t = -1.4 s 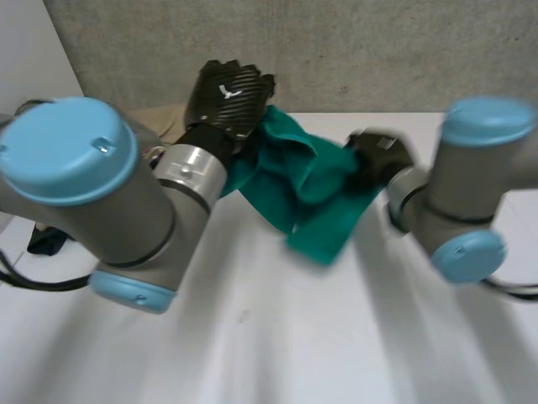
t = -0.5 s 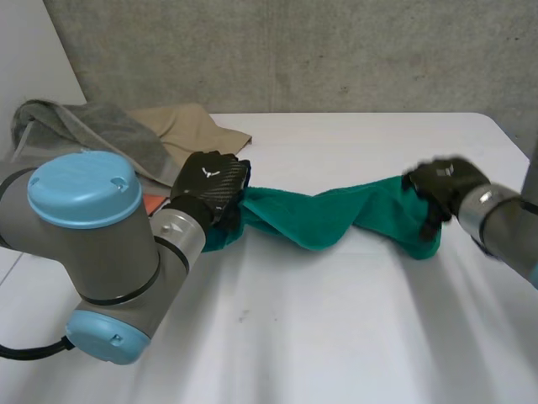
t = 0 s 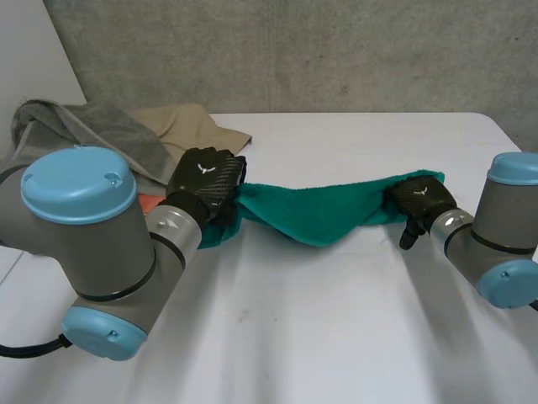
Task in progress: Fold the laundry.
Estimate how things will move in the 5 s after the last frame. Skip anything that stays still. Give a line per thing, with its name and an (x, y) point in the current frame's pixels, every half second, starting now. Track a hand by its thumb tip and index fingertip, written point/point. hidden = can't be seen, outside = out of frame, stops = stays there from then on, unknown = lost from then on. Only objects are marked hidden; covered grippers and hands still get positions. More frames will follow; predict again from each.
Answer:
green towel: (319, 209) (334, 158) (349, 106) (351, 105) (334, 179) (324, 224) (330, 225) (340, 174) (329, 109) (330, 192) (332, 212)
left robot hand: (230, 215)/(240, 192) (209, 153)/(218, 128) (188, 90)/(195, 64) (176, 99)/(185, 71) (178, 218)/(195, 186) (179, 281)/(199, 249) (164, 259)/(181, 231) (146, 165)/(158, 137) (171, 114)/(179, 88) (194, 201)/(203, 177) (194, 222)/(204, 198)
right robot hand: (405, 246)/(387, 201) (452, 171)/(437, 132) (498, 97)/(488, 63) (515, 89)/(506, 58) (486, 180)/(473, 152) (467, 239)/(451, 212) (494, 233)/(484, 204) (535, 139)/(529, 110) (509, 106)/(495, 80) (464, 239)/(447, 199) (454, 250)/(437, 217)

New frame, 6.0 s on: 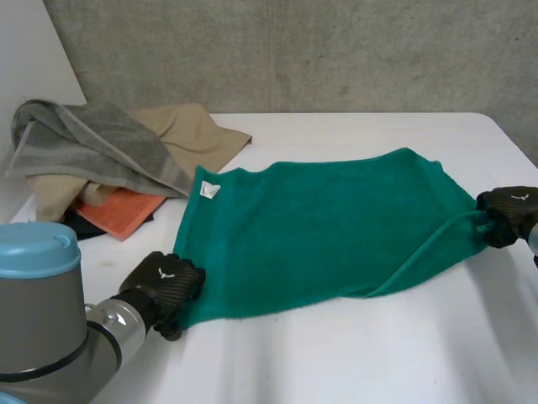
green towel: (318, 234) (321, 231) (338, 193) (346, 88) (335, 131) (326, 197) (334, 221) (345, 225) (343, 145) (325, 158) (340, 260)
left robot hand: (178, 327)/(198, 293) (178, 306)/(197, 275) (151, 211)/(166, 186) (149, 60)/(159, 53) (175, 127)/(184, 113) (188, 225)/(199, 199) (185, 235)/(198, 211) (185, 211)/(198, 189) (181, 115)/(188, 89) (176, 184)/(188, 158) (157, 317)/(178, 281)
right robot hand: (490, 242)/(480, 212) (497, 239)/(485, 209) (530, 210)/(519, 181) outside (476, 208)/(463, 183) (472, 227)/(456, 201) (481, 233)/(463, 207) (501, 199)/(486, 173) (512, 109)/(504, 81) (496, 176)/(486, 150) (533, 287)/(521, 254)

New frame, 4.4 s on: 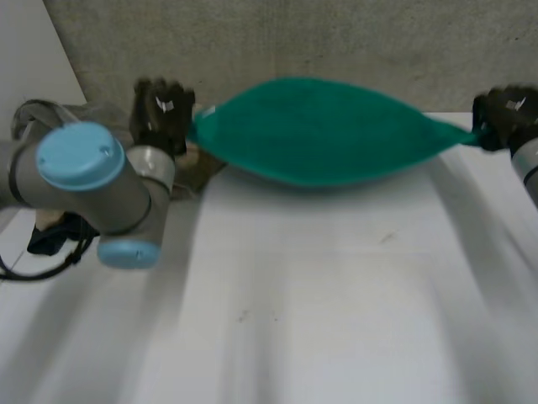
green towel: (321, 131) (340, 264) (340, 244) (340, 226) (361, 229) (367, 231) (331, 232) (321, 237) (304, 239) (296, 242) (296, 242)
left robot hand: (182, 146)/(191, 121) (152, 335)/(175, 303) (175, 243)/(193, 195) (196, 172)/(211, 110) (200, 221)/(220, 154) (195, 221)/(215, 144) (210, 215)/(232, 135) (233, 205)/(257, 123) (228, 197)/(250, 112) (235, 192)/(256, 106) (255, 213)/(281, 131)
right robot hand: (486, 146)/(476, 120) (536, 300)/(525, 271) (515, 235)/(504, 188) (497, 190)/(484, 127) (507, 245)/(482, 188) outside (341, 228)/(316, 186) (391, 232)/(364, 178) (350, 215)/(327, 163) (320, 237)/(295, 160) (344, 251)/(324, 180)

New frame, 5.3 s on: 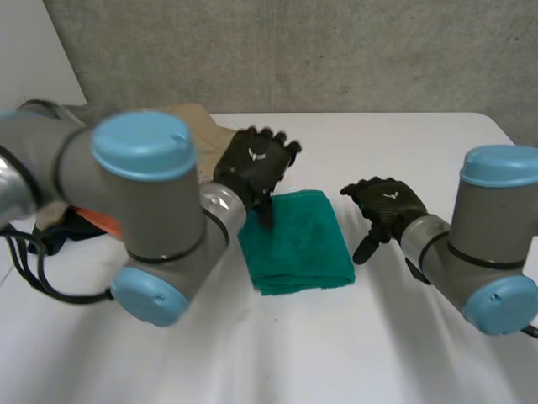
green towel: (296, 242) (332, 213) (368, 183) (406, 175) (445, 174) (483, 172) (491, 172) stops
grey towel: (94, 150) (94, 150) (94, 150) (94, 150) (94, 150) (94, 150) (94, 150) (95, 151) (149, 153) (264, 192) (318, 246)
left robot hand: (267, 226)/(297, 146) (282, 224)/(323, 143) (297, 223)/(350, 140) (250, 203)/(296, 124) (187, 178)/(221, 105) (124, 153)/(147, 85) (113, 159)/(133, 98) (116, 172)/(134, 119) (178, 162)/(190, 133) (279, 165)/(300, 111) (283, 204)/(314, 120)
right robot hand: (358, 260)/(342, 192) (381, 222)/(373, 172) (405, 184)/(404, 152) (427, 181)/(417, 142) (449, 187)/(426, 134) (471, 192)/(435, 126) (473, 209)/(436, 138) (470, 228)/(436, 154) (470, 234)/(438, 160) (468, 241)/(436, 166) (453, 254)/(422, 185)

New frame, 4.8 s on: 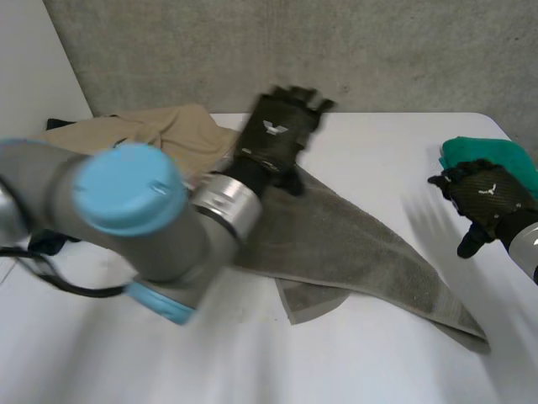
grey towel: (318, 246) (318, 246) (318, 246) (322, 235) (333, 208) (345, 181) (332, 195) (311, 130) (323, 160) (336, 189) (341, 201)
left robot hand: (298, 192)/(330, 104) (261, 221)/(289, 144) (223, 250)/(248, 184) (205, 270)/(227, 212) (217, 276)/(234, 223) (230, 283)/(241, 233) (134, 157)/(140, 126) (143, 52)/(150, 27) (158, 102)/(167, 76) (173, 152)/(184, 124) (178, 176)/(189, 150)
right robot hand: (462, 254)/(430, 180) (438, 253)/(410, 192) (413, 252)/(391, 205) (395, 225)/(374, 185) (387, 160)/(360, 117) (378, 94)/(346, 49) (467, 160)/(444, 130) (467, 67)/(453, 38) (467, 147)/(449, 112) (468, 227)/(445, 187) (476, 258)/(452, 220)

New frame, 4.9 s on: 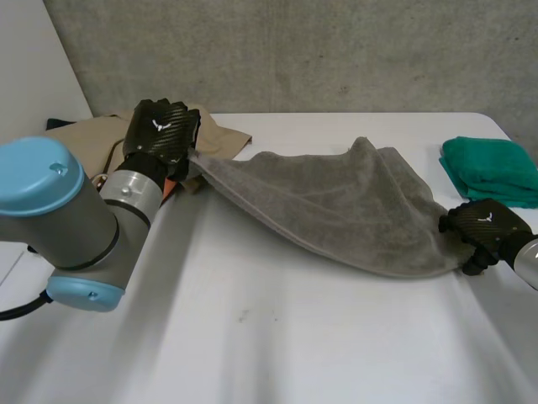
grey towel: (341, 205) (340, 185) (332, 256) (323, 158) (326, 217) (324, 268) (318, 248) (327, 250) (353, 256) (301, 262) (315, 264)
left robot hand: (182, 176)/(192, 149) (163, 178)/(175, 154) (153, 237)/(171, 214) (159, 168)/(172, 144) (152, 268)/(174, 242) (160, 295)/(183, 257) (177, 222)/(194, 167) (172, 241)/(193, 170) (167, 234)/(189, 158) (177, 237)/(199, 159) (235, 241)/(262, 161)
right robot hand: (467, 270)/(442, 229) (513, 210)/(492, 183) (525, 214)/(504, 189) (503, 159)/(488, 132) (516, 238)/(496, 212) (496, 262)/(472, 227) (456, 218)/(432, 168) (493, 262)/(467, 216) (487, 223)/(469, 192) (255, 263)/(230, 233) (405, 270)/(387, 249)

